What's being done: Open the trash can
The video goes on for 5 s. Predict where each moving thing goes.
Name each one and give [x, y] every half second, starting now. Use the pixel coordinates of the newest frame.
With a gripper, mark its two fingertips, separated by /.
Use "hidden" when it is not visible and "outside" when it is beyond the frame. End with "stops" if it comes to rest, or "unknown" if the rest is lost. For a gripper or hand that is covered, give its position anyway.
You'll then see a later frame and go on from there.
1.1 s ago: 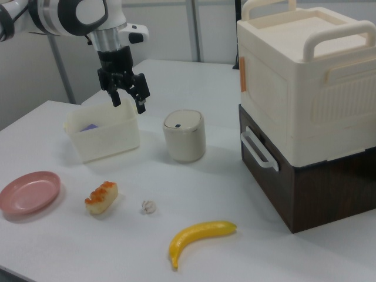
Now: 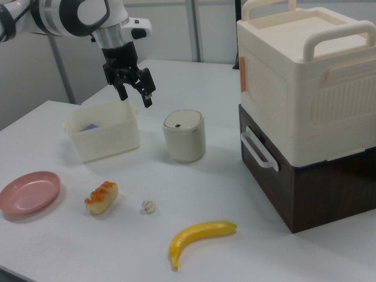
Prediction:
gripper: [149, 106]/[127, 100] [147, 109]/[126, 102] [147, 109]/[125, 102] [147, 109]/[125, 103] [147, 110]/[125, 103] [143, 110]/[133, 108] [164, 100]/[164, 100] [179, 109]/[179, 109] [183, 120]/[182, 120] stops

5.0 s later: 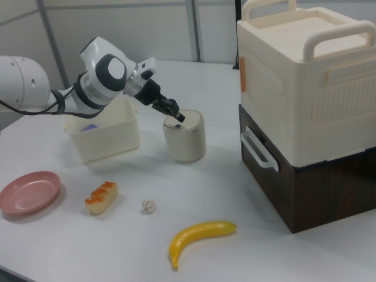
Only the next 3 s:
small cream trash can: [184, 136] [185, 134] [185, 132] [185, 130] [185, 126] stops
gripper: [184, 120]/[184, 120] [182, 125]/[182, 125] [182, 122]/[182, 122] [201, 84]/[201, 84] [174, 105]/[174, 105] [147, 117]/[145, 117] [155, 111]/[135, 103]

